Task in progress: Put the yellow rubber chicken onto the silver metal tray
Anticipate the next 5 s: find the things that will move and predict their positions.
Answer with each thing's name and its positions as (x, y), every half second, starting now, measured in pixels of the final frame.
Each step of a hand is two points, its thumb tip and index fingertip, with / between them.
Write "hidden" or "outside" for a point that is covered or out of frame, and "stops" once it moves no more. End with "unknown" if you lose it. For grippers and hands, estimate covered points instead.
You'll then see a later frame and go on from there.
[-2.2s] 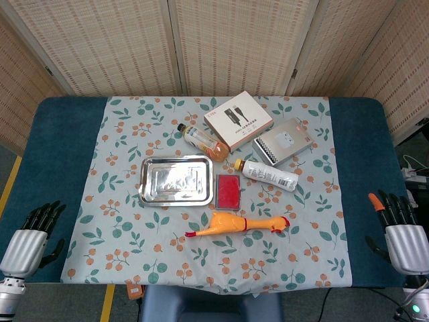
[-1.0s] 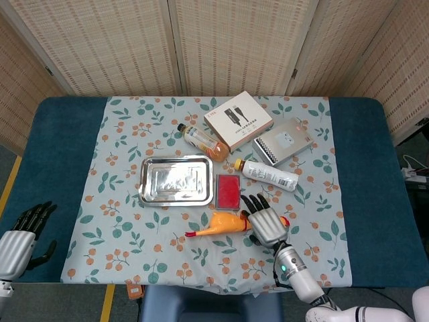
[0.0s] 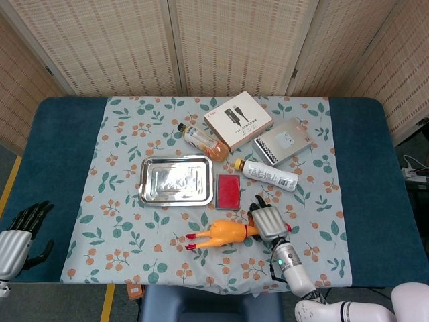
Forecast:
yellow rubber chicken: (237, 232) (229, 226) (214, 221) (198, 216) (185, 213) (182, 210) (179, 209) (177, 208) (175, 207) (177, 208) (182, 210)
left robot hand: (52, 241)/(53, 205) (62, 240)/(66, 205) (93, 241)/(101, 205) (130, 236)/(141, 199) (151, 228)/(162, 190) (160, 231)/(170, 191) (163, 223)/(170, 183) (162, 221)/(169, 182) (163, 220)/(169, 182) (165, 217)/(172, 186) (166, 219)/(176, 191)
right robot hand: (255, 237)/(250, 217) (247, 234)/(243, 215) (233, 228)/(230, 210) (217, 224)/(215, 206) (204, 221)/(202, 204) (200, 218)/(198, 201) (193, 219)/(192, 202) (191, 220)/(190, 202) (189, 221)/(188, 203) (188, 220)/(188, 202) (190, 217)/(190, 200)

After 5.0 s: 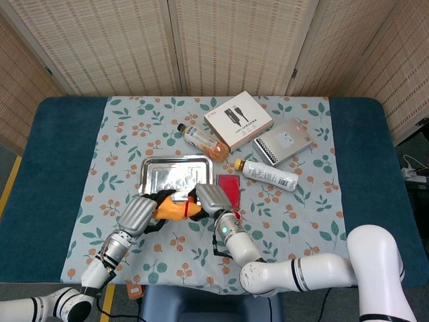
yellow rubber chicken: (182, 210) (183, 211) (183, 211) (183, 211) (183, 213) (185, 211) (194, 199) (198, 189) (188, 186) (181, 183) (181, 181)
left robot hand: (166, 219)/(176, 191) (167, 222)/(177, 197) (169, 227)/(177, 194) (169, 228)/(176, 196) (167, 224)/(173, 204) (167, 225)/(173, 195) (142, 212)/(145, 175) (115, 203)/(116, 163) (110, 208)/(110, 169) stops
right robot hand: (190, 217)/(190, 200) (192, 217)/(192, 200) (193, 217)/(193, 199) (193, 218)/(193, 200) (192, 219)/(192, 201) (196, 216)/(196, 198) (207, 207)/(208, 189) (212, 199)/(214, 182) (202, 196)/(203, 180) (195, 192)/(195, 175) (194, 190)/(193, 172)

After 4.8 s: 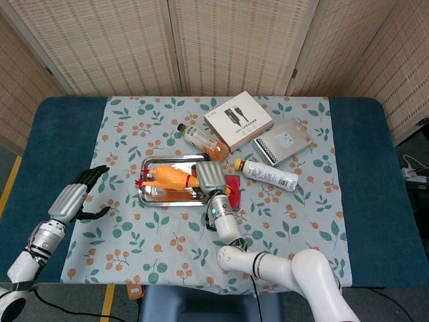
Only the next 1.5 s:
yellow rubber chicken: (181, 180) (182, 182) (192, 174) (191, 179)
left robot hand: (109, 207)/(109, 168) (112, 209)/(113, 170) (114, 210)/(115, 170) (96, 216)/(95, 177)
right robot hand: (194, 189)/(194, 172) (194, 191)/(192, 170) (196, 187)/(192, 150) (205, 191)/(198, 147)

